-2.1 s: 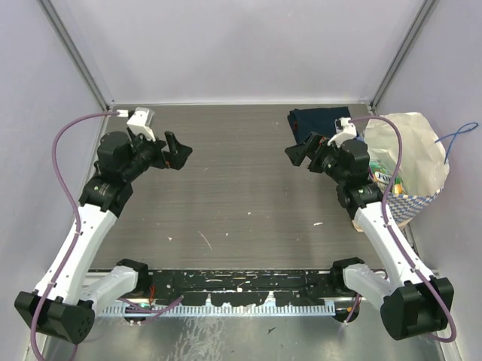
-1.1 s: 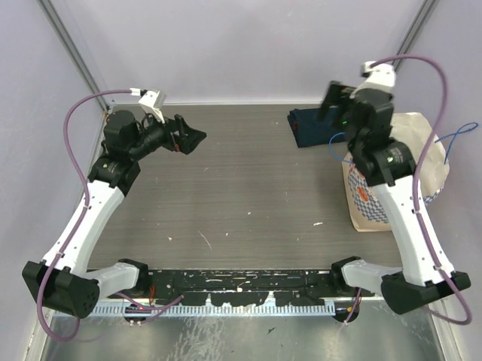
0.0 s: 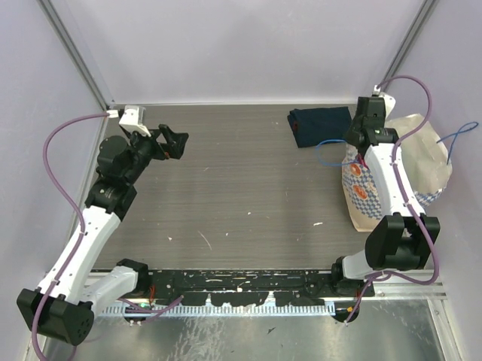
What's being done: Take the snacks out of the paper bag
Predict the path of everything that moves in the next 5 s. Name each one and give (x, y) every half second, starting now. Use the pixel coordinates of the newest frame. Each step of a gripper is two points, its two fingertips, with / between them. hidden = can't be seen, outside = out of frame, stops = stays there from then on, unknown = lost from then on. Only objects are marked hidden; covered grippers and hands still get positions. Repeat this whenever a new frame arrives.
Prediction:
checkered paper bag with blue handles: (396, 171) (372, 165) (327, 158) (285, 158) (261, 156) (261, 156) (261, 156) (259, 156) (256, 156) (250, 154) (239, 148)
green and yellow Fox's candy packet: hidden hidden hidden hidden hidden (267, 165) (267, 165) (267, 165) (261, 162) (253, 158) (241, 152)
robot's left gripper: (160, 130)/(186, 133) (165, 135)/(189, 139) (153, 135)/(180, 139) (150, 138)/(178, 140) (163, 136)/(189, 140) (162, 129)/(187, 133) (170, 120)/(194, 125) (182, 121)/(204, 128) (173, 125)/(197, 131) (161, 124)/(182, 118) (159, 124)/(180, 116)
robot's right gripper: (350, 137)/(359, 141) (319, 142)/(322, 142) (264, 139)/(267, 139) (210, 158)/(217, 154) (229, 139)/(260, 123) (289, 129)/(320, 130) (297, 142)/(325, 145) (300, 148)/(317, 151) (296, 144)/(297, 144) (268, 140)/(268, 140) (253, 133)/(253, 133)

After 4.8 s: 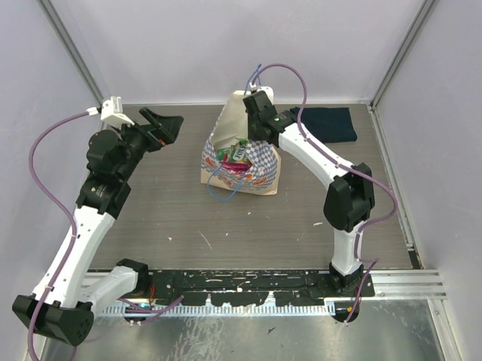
checkered paper bag with blue handles: (240, 149) (237, 146) (235, 143) (234, 140) (234, 139) (234, 139) (235, 139) (234, 139) (226, 116) (213, 144) (219, 171)
green and yellow Fox's candy packet: (242, 153) (239, 151) (237, 149) (236, 148) (237, 149) (238, 150) (238, 150) (238, 150) (230, 127) (223, 137) (224, 170)
robot's left gripper: (159, 124)/(180, 116) (160, 125)/(180, 115) (157, 125)/(180, 116) (177, 132)/(199, 150) (140, 93)/(168, 92) (187, 101)/(212, 101) (184, 111)/(212, 116) (186, 117)/(193, 117) (192, 94)/(193, 94) (176, 131)/(177, 131) (184, 172)/(185, 172)
robot's right gripper: (255, 135)/(255, 135) (251, 131)/(252, 131) (251, 127)/(251, 127) (257, 123)/(257, 123) (257, 125)/(258, 125) (258, 127)/(260, 127) (263, 128)/(264, 128) (265, 126)/(266, 126) (253, 101)/(253, 101) (246, 132)/(246, 132) (251, 172)/(252, 172)

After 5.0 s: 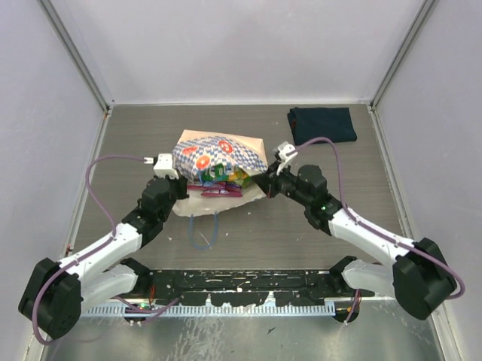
checkered paper bag with blue handles: (220, 173) (223, 178) (223, 170) (219, 165) (219, 165) (218, 164) (218, 164) (218, 164) (218, 164) (220, 161) (230, 153)
green and yellow Fox's candy packet: (224, 173) hidden hidden (224, 165) (224, 165) (223, 165) (223, 165) (223, 166) (223, 166) (227, 164) (236, 156)
robot's left gripper: (184, 176)/(185, 176) (184, 189)/(185, 189) (186, 173)/(194, 172) (177, 172)/(201, 174) (164, 140)/(191, 138) (152, 109)/(176, 99) (149, 110)/(176, 100) (149, 120)/(180, 122) (153, 174)/(179, 170) (152, 183)/(178, 177) (171, 177)/(195, 173)
robot's right gripper: (253, 175)/(254, 175) (258, 186)/(259, 186) (247, 179)/(260, 173) (258, 188)/(275, 180) (262, 149)/(285, 147) (268, 112)/(291, 115) (282, 108)/(305, 118) (286, 164)/(309, 172) (253, 210)/(274, 204) (265, 188)/(270, 187) (264, 173)/(282, 173)

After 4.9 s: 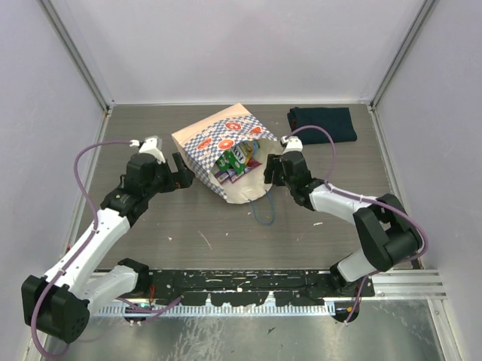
robot's left gripper: (169, 178)/(193, 173) (173, 170)/(198, 167) (174, 166)/(199, 163) (178, 167)/(202, 164) (175, 163)/(199, 159) (187, 166)/(210, 162) (181, 149)/(205, 146) (206, 128)/(228, 129) (222, 146)/(245, 154) (235, 149)/(250, 172) (257, 166)/(269, 192)
robot's right gripper: (265, 172)/(281, 172) (245, 202)/(265, 190) (209, 198)/(223, 181) (204, 189)/(206, 186) (205, 196)/(207, 193) (223, 224)/(235, 209) (225, 209)/(243, 191) (255, 190)/(275, 185) (282, 186)/(300, 195) (297, 188)/(313, 203) (276, 177)/(288, 187)

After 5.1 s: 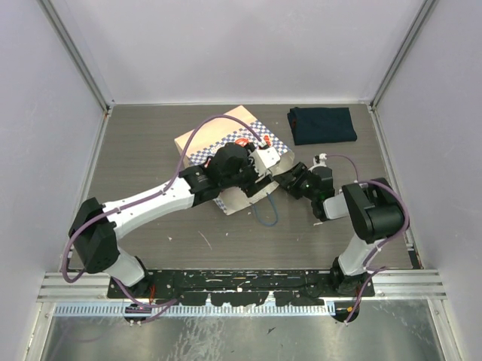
checkered paper bag with blue handles: (236, 159) (222, 148) (207, 145) (189, 153) (171, 161) (169, 164) stops
green and yellow Fox's candy packet: hidden hidden hidden hidden hidden (200, 180) (201, 183) (201, 183) (201, 184) (202, 185) (222, 194)
robot's left gripper: (253, 163)/(264, 183) (246, 166)/(246, 166) (232, 134)/(233, 134) (212, 140)/(212, 140) (196, 157)/(197, 157) (197, 159)/(198, 160) (194, 154)/(215, 164) (198, 154)/(218, 164) (195, 151)/(216, 161) (194, 151)/(215, 160) (188, 147)/(211, 155)
robot's right gripper: (274, 178)/(281, 184) (257, 176)/(257, 176) (242, 147)/(242, 147) (223, 145)/(223, 145) (208, 165)/(209, 165) (216, 173)/(216, 173) (218, 175)/(225, 178) (222, 178)/(230, 179) (212, 179)/(220, 180) (208, 183)/(214, 183) (227, 197)/(228, 197)

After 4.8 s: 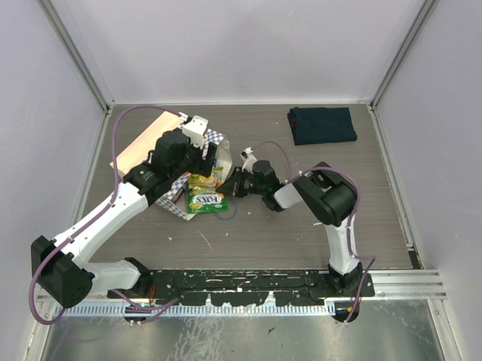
green and yellow Fox's candy packet: (206, 190) (243, 196) (262, 184) (275, 176) (276, 176) (277, 177) (274, 179) (271, 179) (270, 179) (266, 165) (262, 152)
robot's right gripper: (216, 190)/(217, 190) (263, 190)/(264, 190) (271, 173)/(283, 192) (266, 187)/(291, 186) (265, 174)/(289, 172) (270, 172)/(293, 179) (264, 165)/(281, 182) (278, 175)/(285, 174) (262, 180)/(277, 174) (256, 170)/(273, 167) (251, 147)/(269, 149)

